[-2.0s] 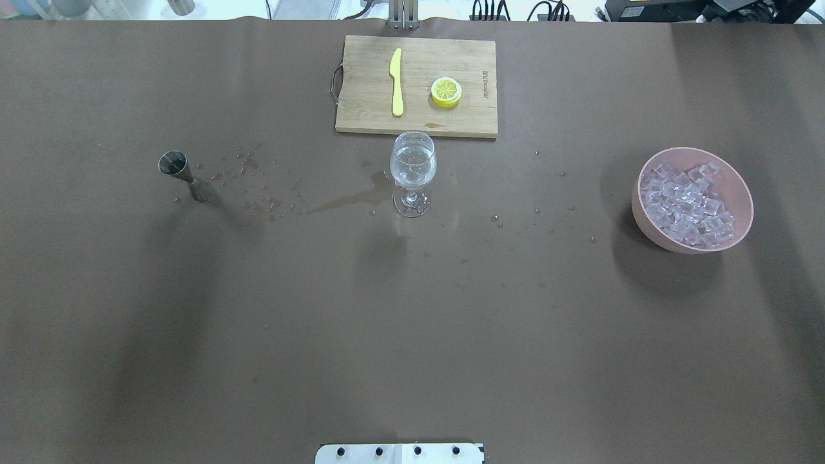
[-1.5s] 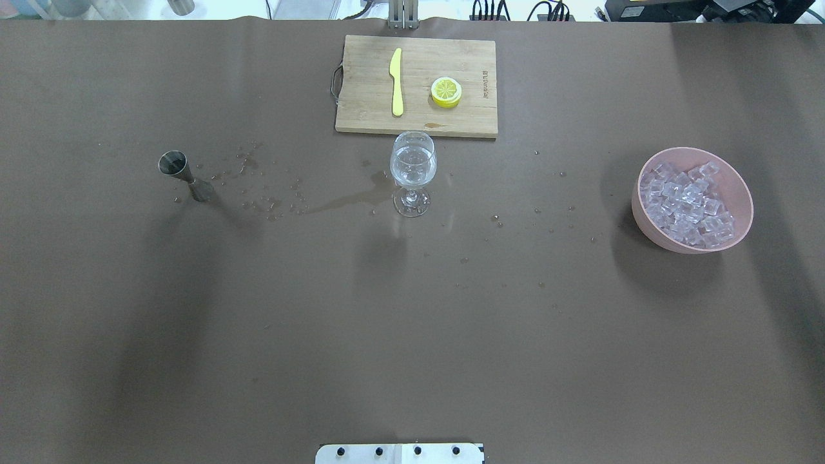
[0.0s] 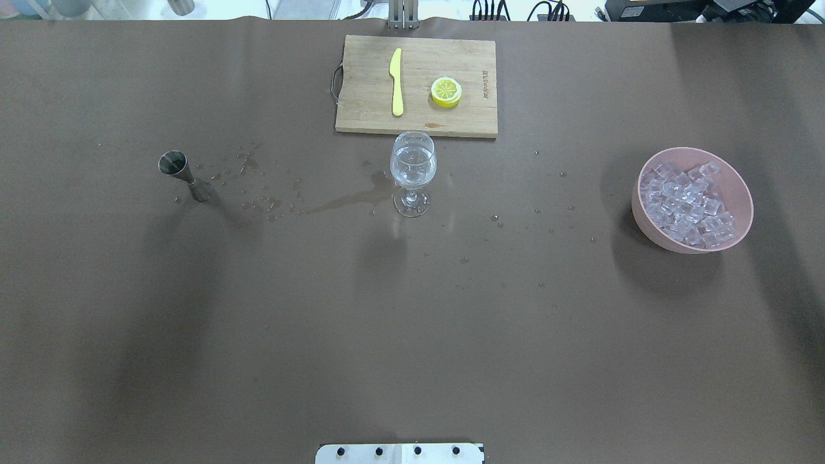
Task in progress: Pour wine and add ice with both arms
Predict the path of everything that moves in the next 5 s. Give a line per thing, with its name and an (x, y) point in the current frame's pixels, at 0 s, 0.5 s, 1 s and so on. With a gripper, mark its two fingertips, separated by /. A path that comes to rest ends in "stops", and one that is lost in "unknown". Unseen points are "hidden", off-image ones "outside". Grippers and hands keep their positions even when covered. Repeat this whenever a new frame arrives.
robot's left gripper: outside outside outside outside outside outside/(1, 124) (86, 172)/(151, 158) (157, 214)/(215, 200) (169, 221)/(220, 202) (173, 219)/(219, 197) (175, 211)/(220, 189)

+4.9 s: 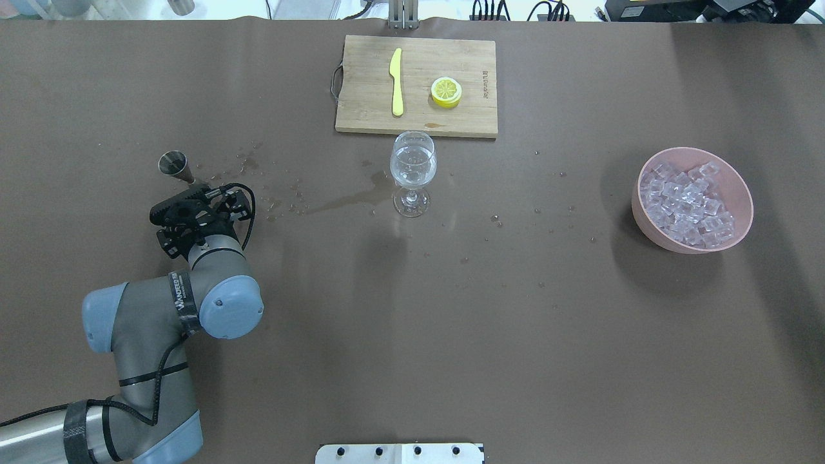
steel jigger: (184, 175) (184, 175) (184, 175) (184, 175) (184, 175) (182, 167) (190, 140) (231, 114) (290, 131) (343, 137) (387, 135)
robot's left gripper: (176, 212)/(221, 191) (167, 204)/(213, 183) (155, 198)/(201, 177) (160, 193)/(204, 171) (162, 186)/(200, 167) (174, 171)/(184, 166) (183, 139)/(194, 135) (240, 120)/(253, 118) (311, 145)/(324, 145) (358, 146)/(371, 148) (376, 167)/(390, 169)

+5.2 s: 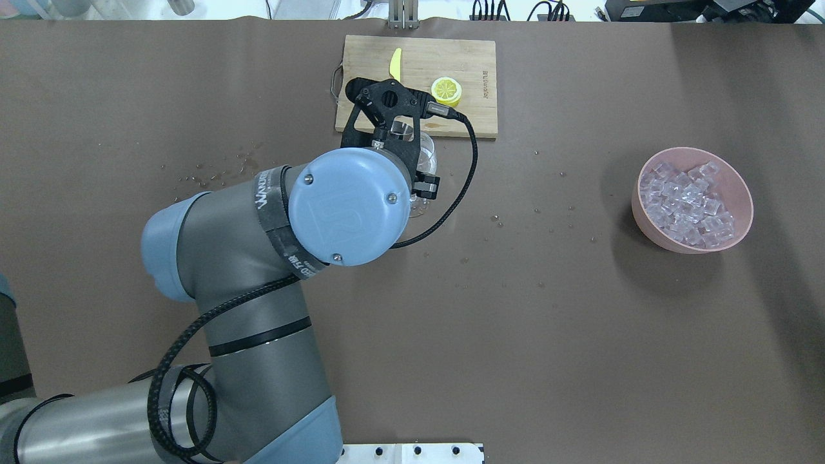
steel jigger: (401, 137) hidden hidden hidden hidden hidden (368, 192) (384, 184) (391, 160) (313, 144) (250, 138)
robot's left gripper: (385, 171)/(399, 174) (398, 168)/(412, 171) (385, 170)/(397, 174) (376, 180)/(389, 185) (375, 180)/(388, 184) (364, 183)/(377, 190) (359, 187)/(372, 193) (376, 178)/(388, 185) (383, 160)/(396, 166) (310, 133)/(325, 138) (243, 128)/(257, 131)

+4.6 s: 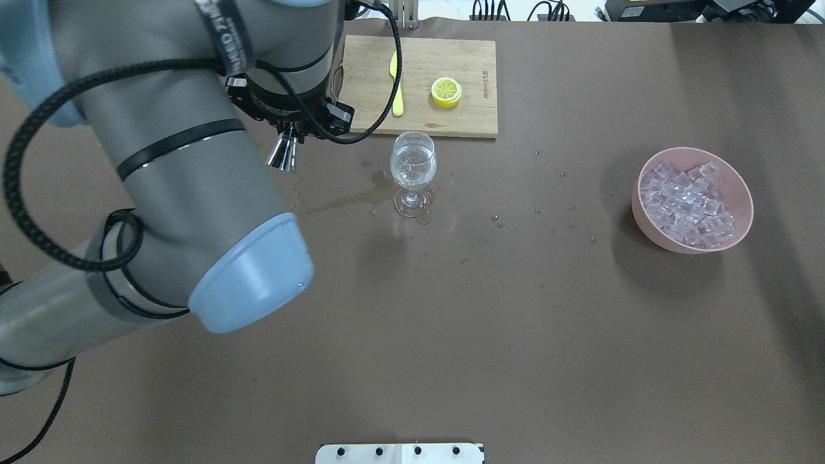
steel jigger: (287, 142) (236, 137) (189, 136) (181, 164) (171, 192) (173, 210) (193, 226) (209, 236) stops
robot's left gripper: (287, 132)/(302, 137) (225, 126)/(240, 128) (182, 119)/(197, 118) (174, 158)/(187, 156) (176, 190)/(187, 186) (176, 206)/(187, 202) (198, 222)/(209, 219) (196, 225)/(220, 218) (192, 227)/(227, 217) (183, 247)/(235, 234) (160, 283)/(223, 270)
robot's right gripper: outside outside outside (751, 151)/(807, 156) (711, 158)/(767, 161) stops

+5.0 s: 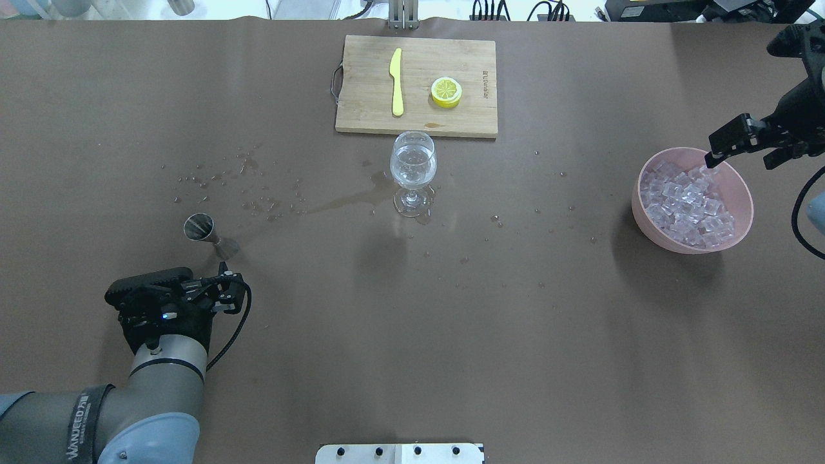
clear ice cube: (683, 204) (683, 204) (683, 204) (683, 204) (683, 204) (683, 204) (683, 204) (686, 202) (687, 192) (687, 177) (636, 152)
robot's left gripper: (163, 283)/(226, 270) (178, 226)/(247, 216) (108, 122)/(187, 119) (36, 51)/(121, 58) (29, 36)/(115, 44) (30, 37)/(114, 44) (29, 37)/(114, 44) (28, 36)/(113, 43) (28, 37)/(113, 43) (21, 35)/(107, 40) outside/(83, 27)
robot's right gripper: (709, 163)/(765, 164) (711, 164)/(767, 165) (703, 178)/(758, 170) (689, 185)/(735, 164) (683, 192)/(722, 167) (682, 199)/(716, 174) (682, 200)/(712, 177) (687, 198)/(706, 184) (699, 201)/(709, 193) (693, 183)/(703, 176) (672, 138)/(684, 133)

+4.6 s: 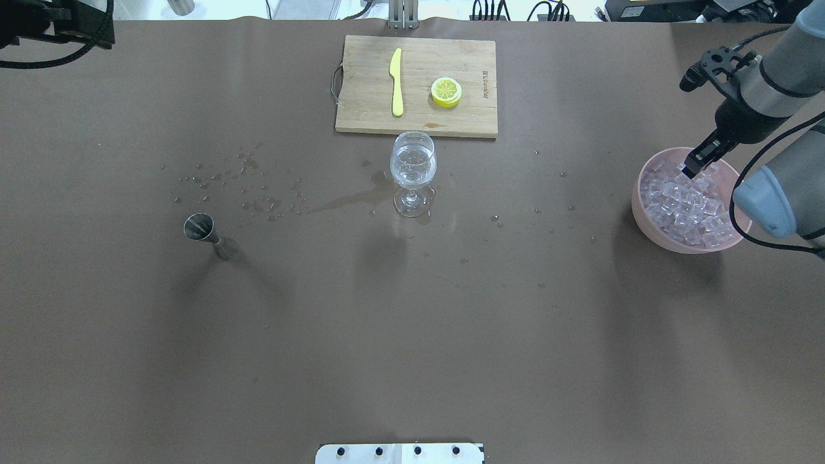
clear ice cube: (687, 173) (617, 144) (546, 115) (462, 101) (418, 124) (408, 145) (412, 162) stops
robot's left gripper: (19, 34)/(105, 39) outside/(64, 18) outside outside outside outside outside outside outside outside outside
robot's right gripper: (692, 174)/(703, 167) (653, 120)/(667, 116) (556, 95)/(570, 96) (461, 108)/(475, 110) (425, 120)/(440, 123) (416, 138)/(435, 141) (410, 128)/(455, 135) (524, 95)/(572, 105) (697, 86)/(741, 87) outside outside

